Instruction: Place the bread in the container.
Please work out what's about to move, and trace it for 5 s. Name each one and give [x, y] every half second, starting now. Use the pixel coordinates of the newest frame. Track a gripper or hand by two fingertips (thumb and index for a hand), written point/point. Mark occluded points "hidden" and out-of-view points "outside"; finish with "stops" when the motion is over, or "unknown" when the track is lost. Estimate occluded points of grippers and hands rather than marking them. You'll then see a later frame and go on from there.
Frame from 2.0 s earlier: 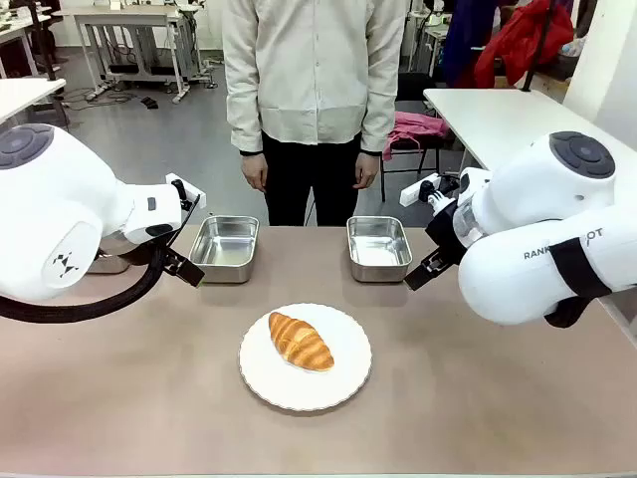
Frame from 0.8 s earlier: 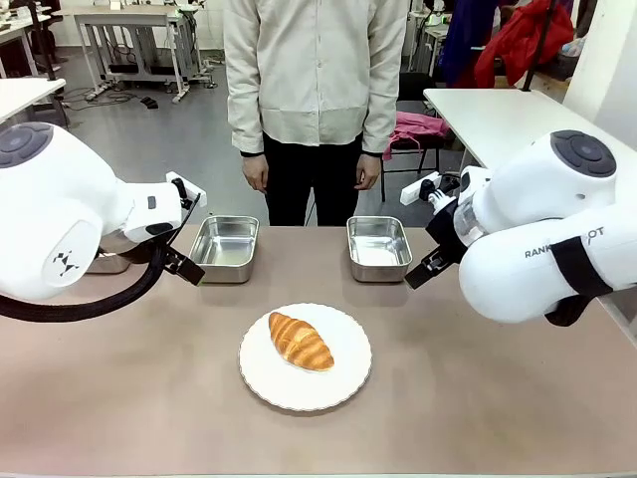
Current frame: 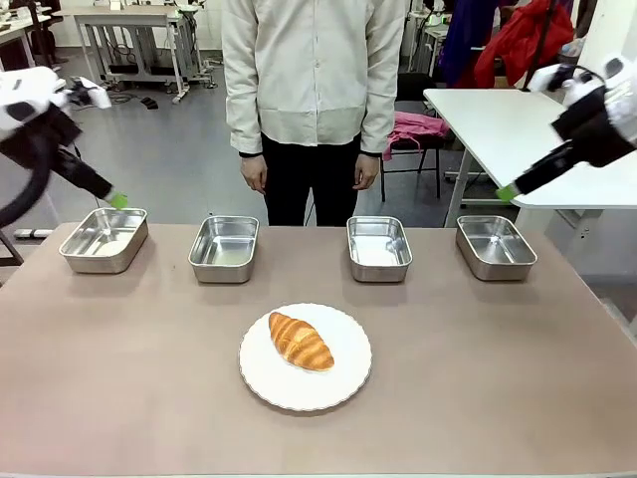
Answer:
robot's left gripper: [120, 205]/[99, 187] [73, 194]/[69, 176] [80, 195]/[75, 176] [43, 161]/[38, 150] [34, 140]/[28, 133] [39, 139]/[32, 135] stops
robot's right gripper: [531, 181]/[505, 196] [551, 189]/[534, 205] [554, 190]/[535, 206] [584, 163]/[565, 175] [594, 148]/[576, 156] stops

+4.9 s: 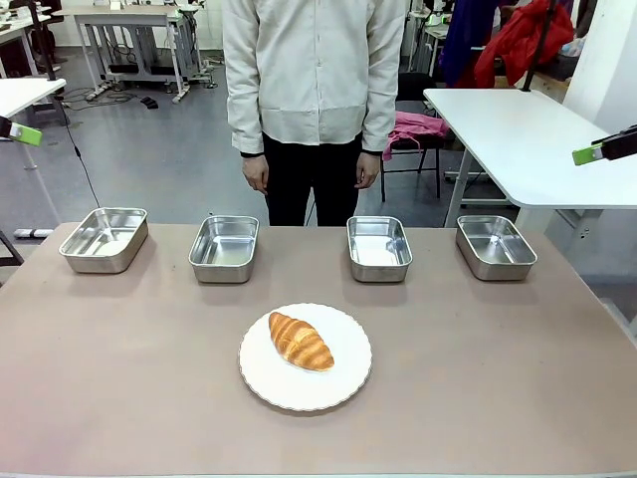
hand on the left: [266, 187]/[266, 193] [259, 197]/[256, 208] [249, 206]/[242, 214] [247, 209]/[236, 216] stops
hand on the right: [358, 182]/[354, 187] [367, 180]/[363, 185] [381, 182]/[377, 187] [400, 183]/[395, 188] [404, 184]/[398, 189] [384, 185]/[379, 189] [363, 182]/[359, 187] [356, 179]/[352, 184] stops
robot's left gripper: [40, 139]/[32, 135] [40, 139]/[32, 135] [40, 139]/[32, 135] [40, 139]/[32, 135] [40, 139]/[32, 135] [40, 139]/[32, 135] [108, 130]/[84, 130] [248, 192]/[200, 201] [279, 246]/[226, 260] [289, 241]/[235, 256] [307, 284]/[256, 308]

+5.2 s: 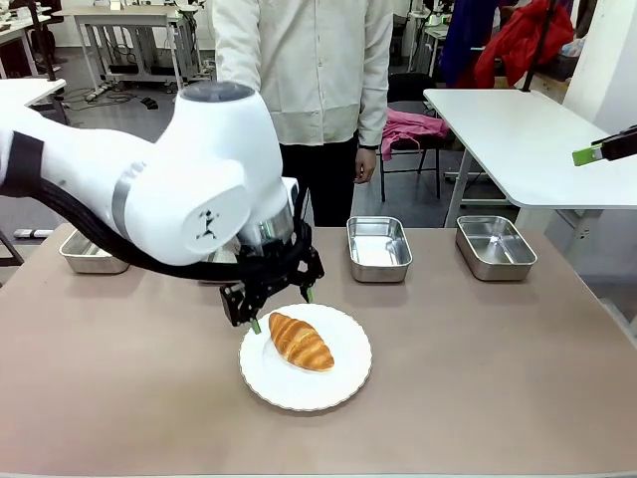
golden croissant: [301, 342] [301, 342] [301, 342] [303, 342] [305, 342] [306, 342] [307, 343] [309, 343] [310, 344] [290, 309] [213, 227]
robot's left gripper: [308, 302]/[259, 329] [315, 323]/[268, 351] [312, 330]/[267, 357] [318, 328]/[275, 354] [324, 324]/[281, 350] [325, 331]/[282, 356] [321, 337]/[285, 356] [316, 341]/[289, 355] [315, 341]/[289, 355] [307, 302]/[280, 316] [236, 234]/[206, 243]

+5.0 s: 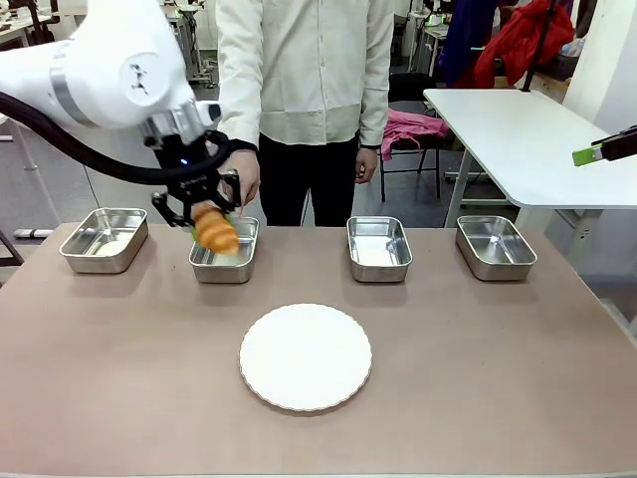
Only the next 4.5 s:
golden croissant: [213, 227] [211, 226] [209, 225] [212, 226] [216, 227] [220, 231] [226, 247] [216, 249] stops
hand on the left: [246, 204]/[238, 216] [246, 204]/[237, 216] [246, 204]/[237, 216] [246, 204]/[237, 216] [247, 203]/[237, 216] [247, 203]/[237, 216] [247, 203]/[237, 216] [247, 203]/[237, 216] [245, 205]/[237, 216] [257, 183]/[254, 189]
robot's left gripper: [236, 234]/[206, 243] [224, 225]/[197, 230] [226, 227]/[199, 231] [227, 234]/[204, 235] [235, 231]/[213, 231] [241, 229]/[210, 227] [243, 231]/[207, 228] [244, 230]/[208, 227] [240, 218]/[203, 218] [207, 234]/[165, 233]

